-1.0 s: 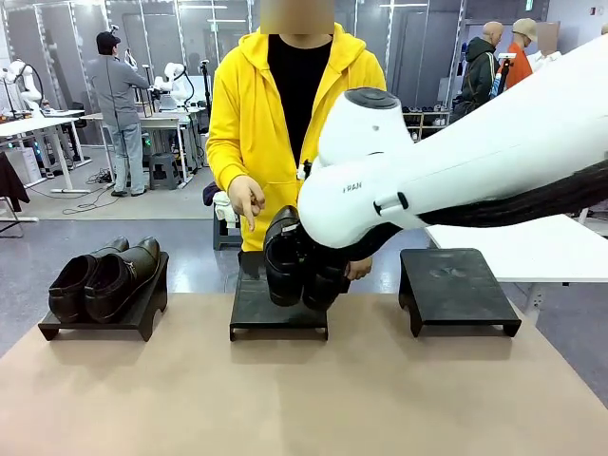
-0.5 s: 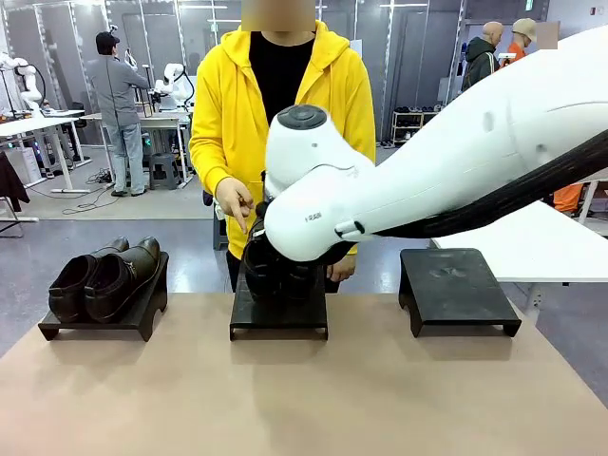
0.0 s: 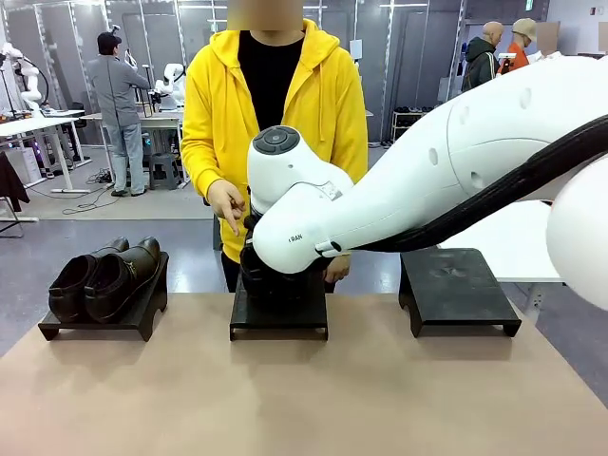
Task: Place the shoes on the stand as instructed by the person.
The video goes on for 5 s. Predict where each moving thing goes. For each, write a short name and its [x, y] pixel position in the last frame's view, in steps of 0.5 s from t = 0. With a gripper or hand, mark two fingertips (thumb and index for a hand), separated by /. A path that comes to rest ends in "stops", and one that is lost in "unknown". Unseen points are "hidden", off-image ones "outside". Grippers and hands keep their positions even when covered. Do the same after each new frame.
pair of black leather shoes: [278, 262] [280, 271] [282, 277] stops
human hand on the left: [243, 209]/[237, 236] [245, 211]/[240, 237] [246, 214]/[241, 239] [241, 235]/[236, 252] [227, 267]/[223, 273] [215, 274]/[211, 282] [222, 276]/[219, 285] [230, 278]/[226, 287] stops
robot's right gripper: [278, 265]/[275, 265] [280, 274]/[277, 274] [288, 279]/[273, 279] [290, 271]/[264, 270] [298, 264]/[259, 263] [297, 265]/[258, 264] [297, 265]/[258, 264] [299, 262]/[260, 261] [343, 250]/[300, 239] [434, 252]/[402, 216] [532, 269]/[520, 215]

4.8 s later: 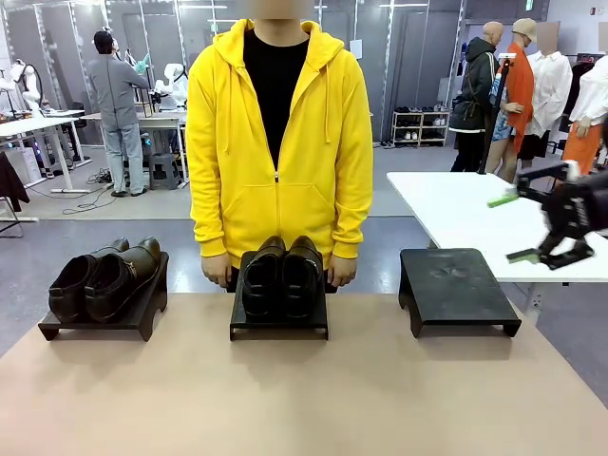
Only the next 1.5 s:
robot's right gripper: [500, 258]/[482, 208] [579, 295]/[570, 236] outside/[599, 228] outside/[600, 230]

